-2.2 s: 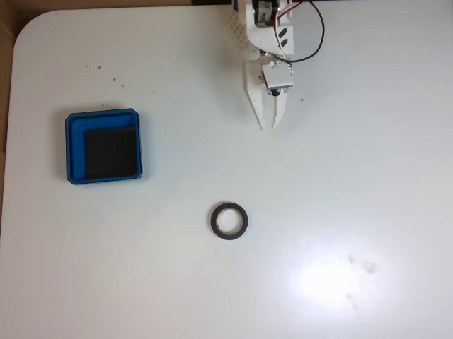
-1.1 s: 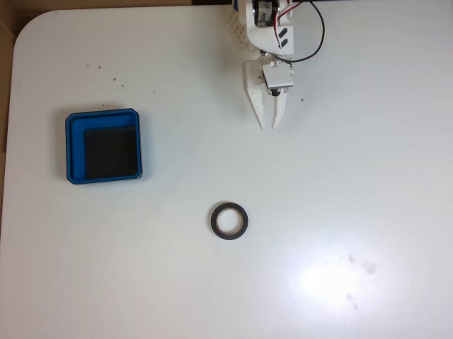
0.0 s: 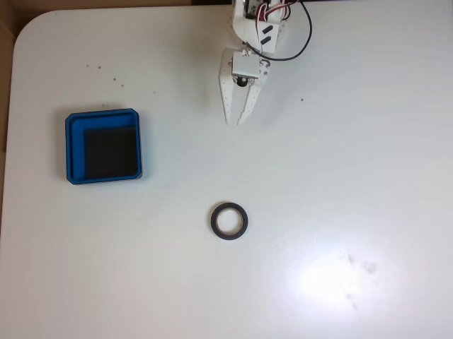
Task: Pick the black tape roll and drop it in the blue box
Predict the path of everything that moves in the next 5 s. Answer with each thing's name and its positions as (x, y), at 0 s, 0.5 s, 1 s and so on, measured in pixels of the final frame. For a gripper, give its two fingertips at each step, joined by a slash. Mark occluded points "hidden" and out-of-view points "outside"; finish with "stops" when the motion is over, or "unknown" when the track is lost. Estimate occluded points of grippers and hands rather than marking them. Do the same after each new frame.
gripper: (238, 126)/(238, 126) (233, 149)/(232, 149) (232, 191)/(231, 191) (247, 212)/(246, 213) (247, 214)/(240, 222) (244, 225)/(237, 233) (241, 225)/(234, 233) (249, 225)/(242, 233) (248, 223)/(242, 231) stops

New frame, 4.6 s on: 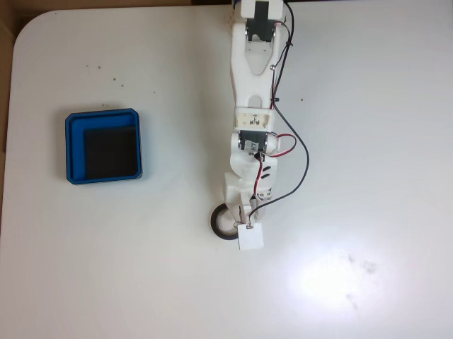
black tape roll: (229, 221) (230, 220) (230, 220) (230, 216) (229, 209) (228, 202) (202, 186) (160, 163) (118, 140) (97, 142) (89, 142)
gripper: (248, 221)/(242, 230) (248, 221)/(242, 230) (248, 219)/(242, 228) (248, 219)/(242, 228) (248, 218)/(247, 219) (248, 215)/(247, 216) (237, 187)/(237, 188) (162, 174)/(162, 174) (116, 145)/(115, 145) (116, 153)/(115, 153) (103, 156)/(102, 156)

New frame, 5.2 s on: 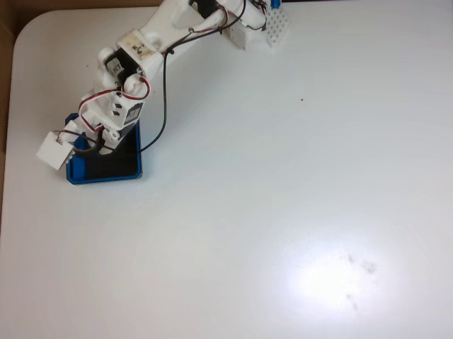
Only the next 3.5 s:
black tape roll: (85, 138) (86, 137) (89, 134) (93, 136) (111, 146) (115, 148) stops
gripper: (101, 153)/(100, 153) (104, 152)/(103, 152) (109, 149)/(109, 149) (113, 153)/(112, 153) (113, 153)/(100, 155) (112, 138)/(98, 139) (150, 121)/(139, 118) (190, 119)/(181, 116)

